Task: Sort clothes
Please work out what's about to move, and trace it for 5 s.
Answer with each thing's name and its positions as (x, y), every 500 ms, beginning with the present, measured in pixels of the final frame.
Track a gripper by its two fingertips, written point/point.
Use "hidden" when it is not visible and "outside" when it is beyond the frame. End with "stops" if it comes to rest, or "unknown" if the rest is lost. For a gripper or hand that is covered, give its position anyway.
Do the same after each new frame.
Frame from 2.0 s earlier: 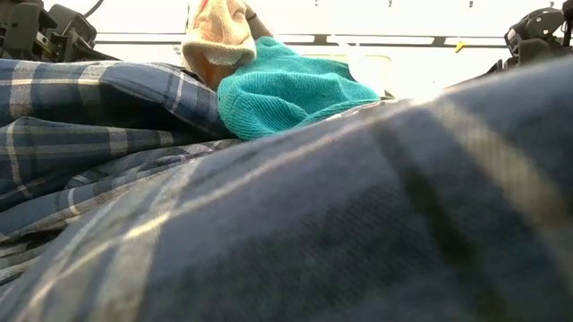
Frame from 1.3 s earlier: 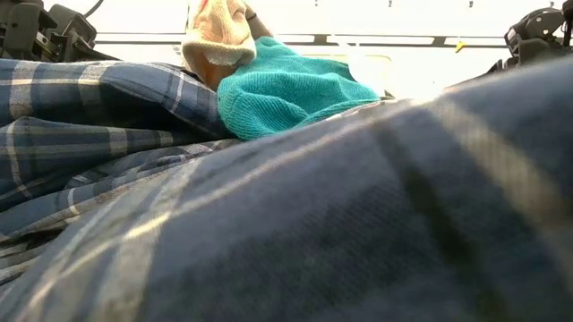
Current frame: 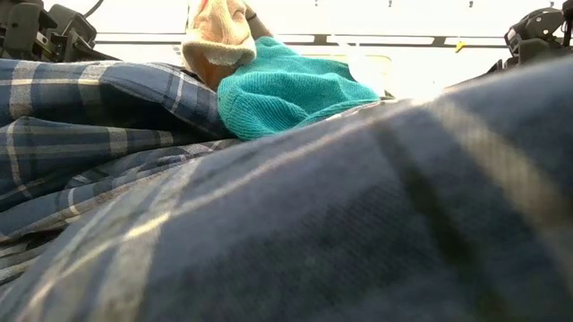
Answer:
robot's right gripper: (440, 93)/(440, 93) (440, 93)/(440, 93) (440, 93)/(440, 93) (440, 93)/(440, 93) (440, 93)/(440, 93) (440, 93)/(440, 93) (442, 91)/(442, 92) (464, 100)/(464, 100) (499, 62)/(499, 62) (504, 81)/(503, 82) (499, 89)/(499, 96)

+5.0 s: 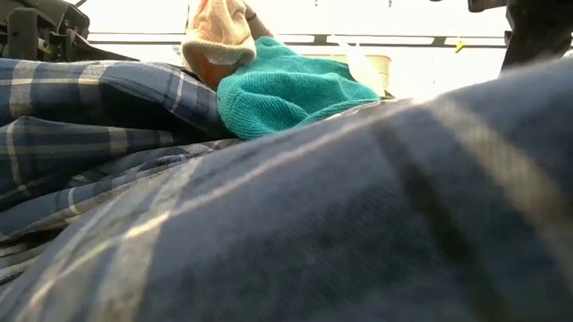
teal sock: (294, 89) (294, 89) (295, 89) (302, 85) (311, 80) (314, 78) (314, 78) (314, 78) (314, 78) (314, 80) (311, 84)
olive green garment: hidden hidden hidden hidden (336, 63) (336, 63) (336, 63) (336, 63) (336, 63) (336, 65) (330, 77)
robot's right gripper: (499, 89)/(499, 96) (502, 132)/(499, 135) (439, 172)/(438, 170) (405, 115)/(405, 115) outside outside stops

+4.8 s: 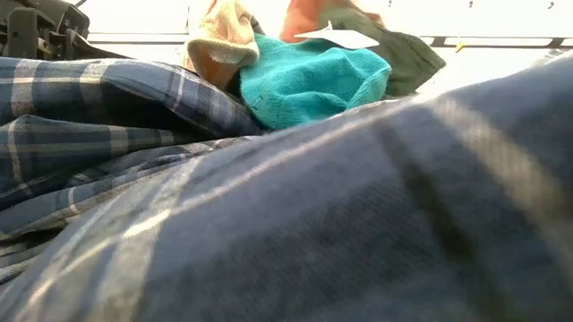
coral orange sock: (325, 20) (329, 30) (310, 33) (291, 36) hidden hidden hidden hidden hidden hidden hidden
olive green garment: (338, 69) (318, 90) (316, 91) stops
robot's left gripper: (149, 71)/(139, 64) (149, 71)/(139, 64) (149, 71)/(139, 64) (149, 71)/(139, 64) (149, 71)/(139, 64) (149, 66)/(139, 58) (152, 70)/(144, 58) (146, 57)/(137, 45) (137, 58)/(127, 45) (130, 52)/(120, 40) (131, 53)/(121, 40)
robot's right gripper: outside outside outside outside (293, 55)/(296, 57) (309, 43)/(315, 51) (355, 8)/(359, 20) (411, 8)/(415, 20) (517, 16)/(522, 30) outside outside

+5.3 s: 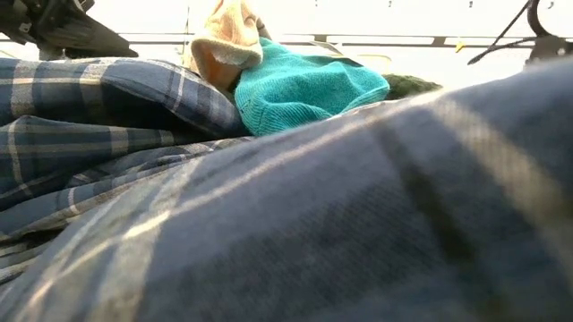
peach sock: (228, 43) (228, 43) (228, 43) (228, 43) (228, 43) (228, 43) (228, 43) (228, 43) (228, 43) (233, 40) (251, 20)
cream sock: hidden hidden (435, 36) (370, 30) hidden hidden hidden hidden hidden hidden hidden
robot's left gripper: (136, 52)/(127, 43) (136, 43)/(127, 34) (134, 50)/(126, 42) (135, 52)/(128, 45) (136, 55)/(129, 48) (136, 56)/(129, 48) (136, 55)/(129, 48) (154, 37)/(145, 25) (192, 37)/(183, 22) (239, 64)/(237, 55) outside
robot's right gripper: outside (542, 59)/(542, 59) outside outside (279, 26)/(280, 27) (305, 54)/(311, 59) (379, 8)/(383, 17) (433, 10)/(437, 18) (488, 60)/(492, 65) (490, 55)/(493, 61) (479, 48)/(483, 56)

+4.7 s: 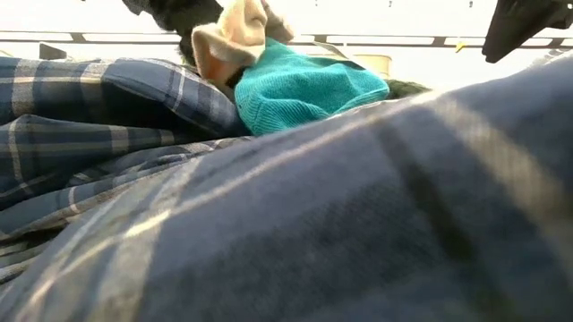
teal sock: (307, 88) (307, 88) (307, 88) (307, 88) (307, 88) (307, 88) (307, 88) (306, 89) (305, 84) (277, 41) (267, 19)
peach sock: (236, 38) (261, 8) (244, 17) (252, 38) hidden hidden hidden hidden hidden hidden hidden
robot's left gripper: (251, 27)/(251, 26) outside outside (250, 34)/(250, 33) (247, 42)/(249, 39) (224, 9)/(224, 3) outside (155, 24)/(151, 14) (157, 26)/(153, 16) stops
robot's right gripper: (485, 54)/(488, 61) (477, 54)/(481, 61) (471, 96)/(475, 99) (464, 93)/(469, 97) (463, 92)/(467, 96) (420, 58)/(424, 67) outside/(341, 4) (304, 62)/(310, 81) (288, 64)/(288, 65) outside outside

